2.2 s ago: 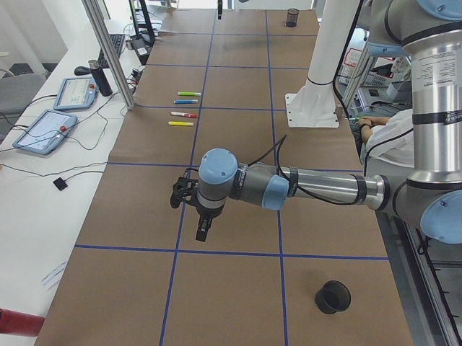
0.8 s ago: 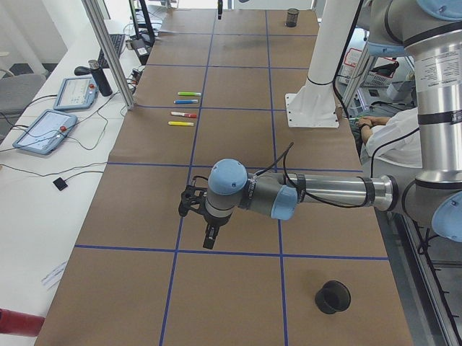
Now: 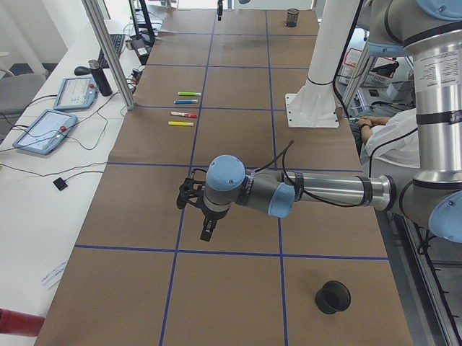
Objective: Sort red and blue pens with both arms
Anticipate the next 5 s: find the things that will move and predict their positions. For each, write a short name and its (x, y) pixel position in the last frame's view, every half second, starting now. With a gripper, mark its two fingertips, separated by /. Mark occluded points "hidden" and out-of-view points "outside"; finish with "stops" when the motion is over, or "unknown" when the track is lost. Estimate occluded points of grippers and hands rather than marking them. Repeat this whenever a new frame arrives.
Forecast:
robot's left gripper: (206, 235)/(214, 210) (198, 223)/(207, 199) (180, 175)/(189, 156) (174, 140)/(181, 124) (175, 125)/(182, 111) (180, 115)/(186, 103) (182, 115)/(187, 104) (186, 117)/(191, 108) (185, 118)/(190, 111) stops

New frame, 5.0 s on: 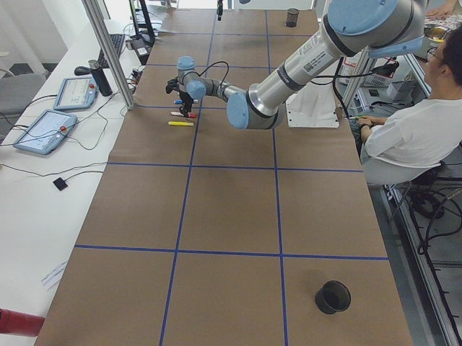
red and white marker: (183, 115) (183, 115) (183, 114) (183, 114) (182, 114) (182, 122) (184, 142) (187, 163) hidden hidden hidden
robot's left gripper: (186, 118)/(189, 113) (186, 118)/(190, 113) (187, 119)/(190, 114) (188, 119)/(190, 116) (185, 114)/(186, 112) (188, 122)/(188, 119) (184, 137)/(184, 134) (197, 160)/(197, 157) (215, 182)/(213, 178) (238, 194)/(235, 191) (257, 207)/(254, 204)
robot's right gripper: (219, 23)/(218, 17) (219, 23)/(218, 18) (219, 24)/(219, 18) (219, 24)/(219, 18) (219, 24)/(219, 18) (218, 25)/(217, 19) (214, 30)/(214, 24) (214, 35)/(214, 30) stops

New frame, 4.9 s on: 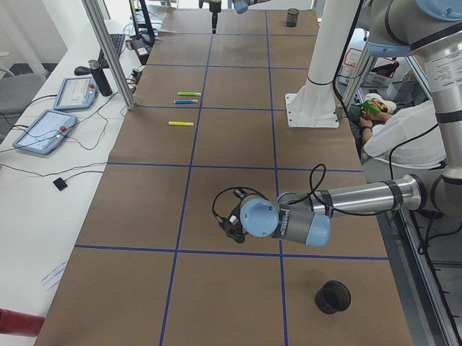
red and white marker: hidden hidden (269, 232) (264, 242) (261, 265) (265, 273) (282, 272) (305, 272) (325, 269) (336, 267) (340, 271)
robot's left gripper: (252, 203)/(248, 200) (270, 216)/(266, 213) (275, 224)/(271, 222) (270, 236)/(266, 233) (270, 260)/(267, 256) (281, 271)/(278, 266) (301, 272)/(299, 267) (319, 268)/(316, 263) (334, 267)/(330, 263) (345, 261)/(341, 257) (347, 267)/(342, 263)
robot's right gripper: (214, 36)/(215, 31) (214, 38)/(215, 32) (215, 39)/(216, 33) (215, 39)/(216, 34) (215, 39)/(216, 34) (215, 40)/(216, 34) (215, 40)/(217, 35) (216, 42)/(217, 37) stops

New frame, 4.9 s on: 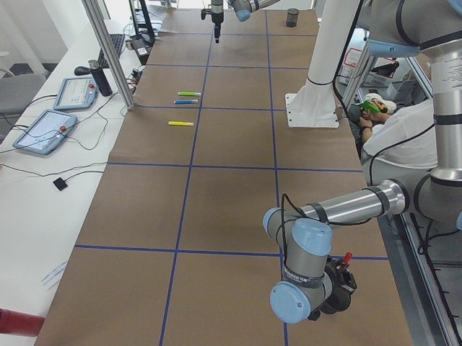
red and white marker: (340, 270) (342, 275) (344, 280) (344, 284) (341, 288) (338, 291) stops
robot's left gripper: (346, 266)/(342, 262) (350, 268)/(345, 265) (352, 274)/(347, 271) (352, 278)/(347, 275) (348, 282)/(343, 279) (345, 287)/(340, 283) (347, 296)/(325, 281) (314, 298)/(292, 276) (267, 308)/(256, 279) (225, 297)/(223, 266) (197, 277)/(201, 248)
robot's right gripper: (217, 46)/(219, 39) (217, 46)/(219, 39) (218, 46)/(219, 40) (218, 47)/(219, 41) (218, 48)/(219, 42) (217, 48)/(219, 42) (217, 49)/(219, 42) (217, 48)/(219, 42) (217, 51)/(219, 44) (215, 59)/(216, 53) (209, 70)/(211, 64)

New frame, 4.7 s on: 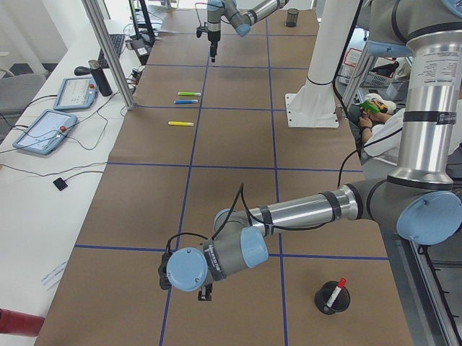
blue marker: (186, 102) (186, 102) (186, 102) (186, 102) (186, 102) (186, 102) (185, 102) (184, 99) (183, 97) (193, 81) (204, 63)
robot's left gripper: (209, 287)/(210, 257) (194, 273)/(199, 244) (190, 270)/(195, 241) stops
robot's right gripper: (213, 64)/(215, 58) (204, 74)/(207, 68) (193, 89)/(195, 81) (191, 100)/(193, 91) (194, 103)/(195, 96) (191, 106)/(192, 99) (191, 107)/(192, 102) (191, 106)/(192, 103) (188, 102)/(189, 100) (195, 85)/(196, 84) (209, 67)/(210, 66)

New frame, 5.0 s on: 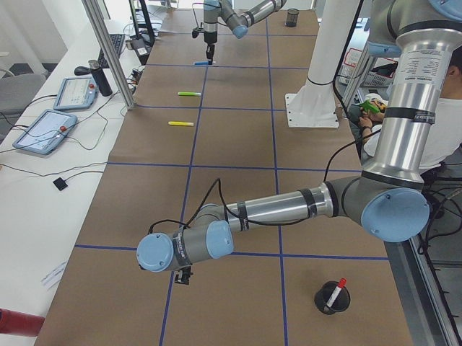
blue marker: (204, 63) (218, 48) (231, 34) (241, 26) (248, 23) (252, 18) (253, 10) (259, 5) (271, 4) (282, 2) (289, 2)
robot's right gripper: (209, 67)/(210, 66) (224, 52)/(224, 51) (235, 37)/(236, 36) (248, 29)/(249, 28) (254, 28)/(254, 27) (255, 23)/(256, 21) (256, 12)/(256, 11) (263, 8)/(263, 7) (276, 2)/(276, 1) (288, 0)/outside outside

